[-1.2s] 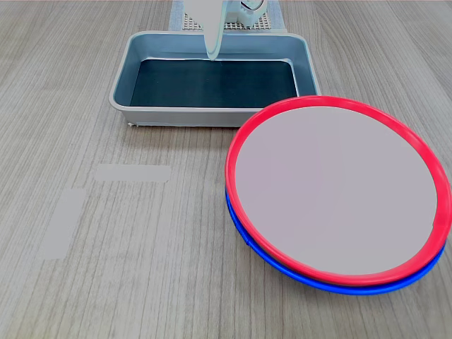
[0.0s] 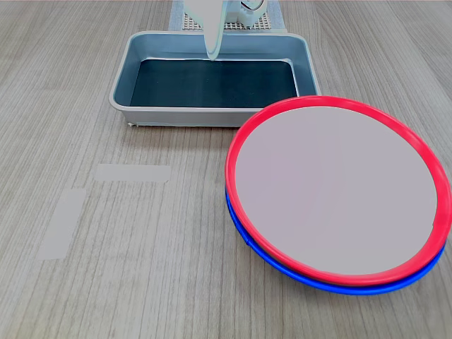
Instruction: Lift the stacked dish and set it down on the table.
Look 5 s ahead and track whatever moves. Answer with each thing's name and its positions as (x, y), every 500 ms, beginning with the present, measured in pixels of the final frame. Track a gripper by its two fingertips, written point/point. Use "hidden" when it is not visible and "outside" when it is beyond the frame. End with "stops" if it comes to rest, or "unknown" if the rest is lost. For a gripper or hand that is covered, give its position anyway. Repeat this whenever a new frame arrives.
red-rimmed white dish: (338, 191) (338, 191) (338, 191) (339, 193) (339, 196) (339, 196) (340, 195) (343, 187) (312, 144) (135, 109) (102, 185)
white robot gripper: (213, 59)/(211, 58) (258, 55)/(249, 55) (316, 45)/(296, 51) (318, 72)/(296, 72) (320, 99)/(295, 93) (320, 111)/(294, 106) (320, 120)/(292, 117) (318, 119)/(291, 118) (283, 76)/(268, 75) (154, 48)/(161, 50) (121, 121)/(135, 114)

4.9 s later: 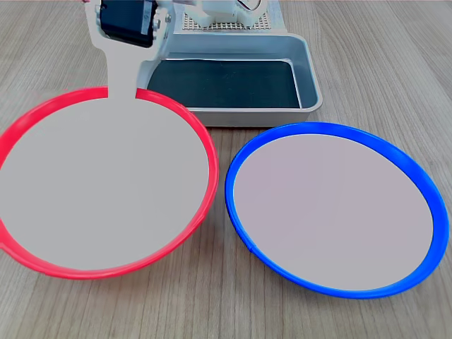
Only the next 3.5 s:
red-rimmed white dish: (101, 183) (106, 191) (109, 198) stops
white robot gripper: (121, 119)/(136, 113) (121, 126)/(135, 120) (129, 127)/(141, 120) (168, 100)/(175, 94) (207, 73)/(210, 67) (229, 57)/(228, 52) (225, 58)/(224, 54) (220, 59)/(219, 56)

